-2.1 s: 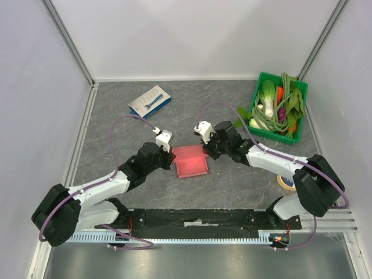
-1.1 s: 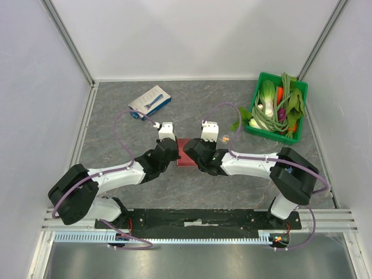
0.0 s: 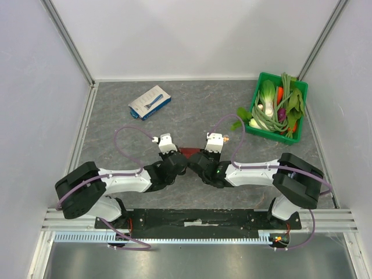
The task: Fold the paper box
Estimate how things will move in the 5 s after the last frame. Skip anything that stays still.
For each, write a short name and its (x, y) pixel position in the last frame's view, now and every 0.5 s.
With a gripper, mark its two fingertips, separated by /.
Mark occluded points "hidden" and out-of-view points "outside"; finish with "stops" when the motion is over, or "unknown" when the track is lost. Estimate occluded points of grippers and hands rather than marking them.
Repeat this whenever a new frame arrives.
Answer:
robot's left gripper: (180, 153)/(180, 153) (178, 154)/(178, 154) (176, 155)/(176, 155) (177, 156)/(177, 156) (176, 156)/(176, 156) (176, 156)/(176, 156) (176, 156)/(176, 156) (177, 157)/(177, 157) (175, 157)/(175, 157) (170, 159)/(170, 159) (174, 157)/(174, 157)
robot's right gripper: (209, 151)/(209, 151) (204, 154)/(216, 154) (202, 165)/(219, 159) (203, 132)/(221, 134) (198, 145)/(207, 137) (203, 136)/(217, 135) (200, 145)/(205, 152) (195, 146)/(198, 152) (201, 139)/(210, 145) (221, 143)/(233, 142) (219, 143)/(227, 141)

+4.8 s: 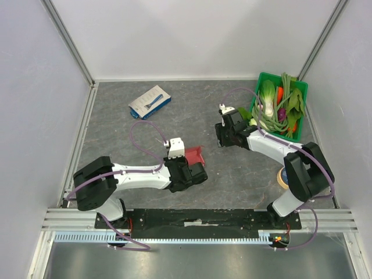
pink paper box: (191, 157) (191, 151) (190, 149) (189, 148) (191, 152) (193, 155) (194, 155) (194, 155) (194, 154) (193, 157) (192, 159)
robot's left gripper: (173, 157)/(173, 157) (173, 156)/(173, 156) (170, 155)/(170, 155) (170, 153)/(170, 153) (174, 152)/(174, 152) (176, 152)/(176, 152) (177, 151)/(177, 151) (177, 151)/(177, 151) (180, 148)/(180, 148) (180, 149)/(180, 149) (180, 154)/(180, 154)
robot's right gripper: (219, 142)/(229, 141) (219, 141)/(227, 139) (222, 139)/(222, 139) (195, 146)/(195, 146) (202, 143)/(213, 138) (208, 148)/(213, 144) (208, 149)/(213, 144) (205, 148)/(205, 148) (206, 146)/(206, 146) (207, 150)/(207, 150) (207, 155)/(207, 155)

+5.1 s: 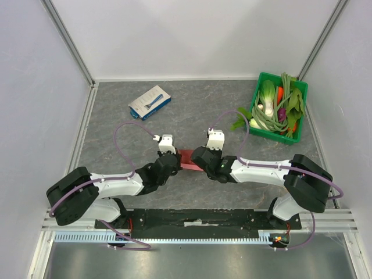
pink paper box: (191, 160) (190, 162) (189, 162) (193, 164) (194, 166) (193, 166) (190, 168) (190, 169) (192, 170) (196, 171) (195, 171)
robot's left gripper: (180, 155)/(180, 155) (178, 157)/(178, 157) (177, 159)/(177, 159) (178, 160)/(178, 160) (179, 162)/(179, 162) (178, 163)/(178, 163) (171, 169)/(181, 170) (174, 182)/(182, 185) (185, 160)/(185, 160) (190, 172)/(190, 172) (186, 172)/(188, 173)
robot's right gripper: (208, 155)/(208, 155) (203, 156)/(208, 156) (199, 162)/(214, 158) (208, 146)/(218, 158) (201, 158)/(208, 172) (198, 161)/(201, 171) (198, 163)/(199, 169) (200, 162)/(201, 168) (200, 162)/(203, 168) (197, 160)/(202, 165) (198, 163)/(200, 164)

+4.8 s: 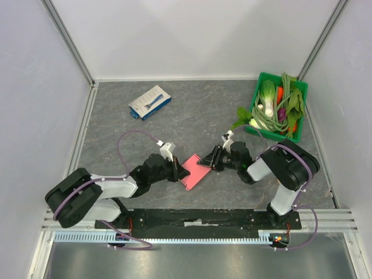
pink paper box: (195, 171) (197, 171) (205, 167) (207, 166) (209, 168) (209, 170) (201, 174) (198, 176) stops
robot's left gripper: (189, 173)/(189, 173) (184, 169)/(191, 174) (193, 172)/(198, 182) (199, 172)/(202, 182) (203, 170)/(206, 178) (203, 169)/(205, 174) (194, 176)/(197, 180) (192, 177)/(195, 181) stops
robot's right gripper: (198, 163)/(201, 165) (202, 162)/(204, 164) (213, 158)/(215, 161) (215, 161)/(217, 164) (216, 162)/(218, 166) (214, 160)/(219, 169) (219, 144)/(228, 142) (208, 163)/(212, 159) (208, 161)/(212, 155) (208, 162)/(211, 158) (208, 162)/(208, 162)

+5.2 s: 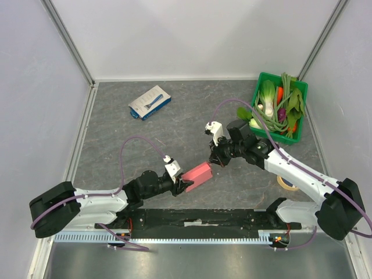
robot's right gripper: (208, 161)/(208, 161) (210, 161)/(210, 161) (211, 160)/(211, 160) (213, 163)/(213, 163) (208, 155)/(210, 153) stops

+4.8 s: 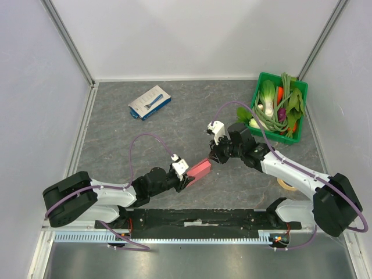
robot's left gripper: (192, 173)/(195, 176) (192, 173)/(195, 176) (192, 173)/(195, 176) (192, 173)/(195, 176) (192, 173)/(195, 176) (192, 172)/(194, 176) (193, 173)/(195, 176) (195, 165)/(198, 169) (192, 167)/(195, 171) stops
robot's right gripper: (208, 157)/(209, 155) (208, 157)/(210, 155) (207, 158)/(208, 156) (207, 159)/(208, 158) (208, 158)/(208, 158) (208, 159)/(208, 159) (210, 162)/(210, 162) (218, 171)/(218, 171) (216, 148)/(219, 146) (211, 162)/(215, 157) (209, 157)/(213, 153)

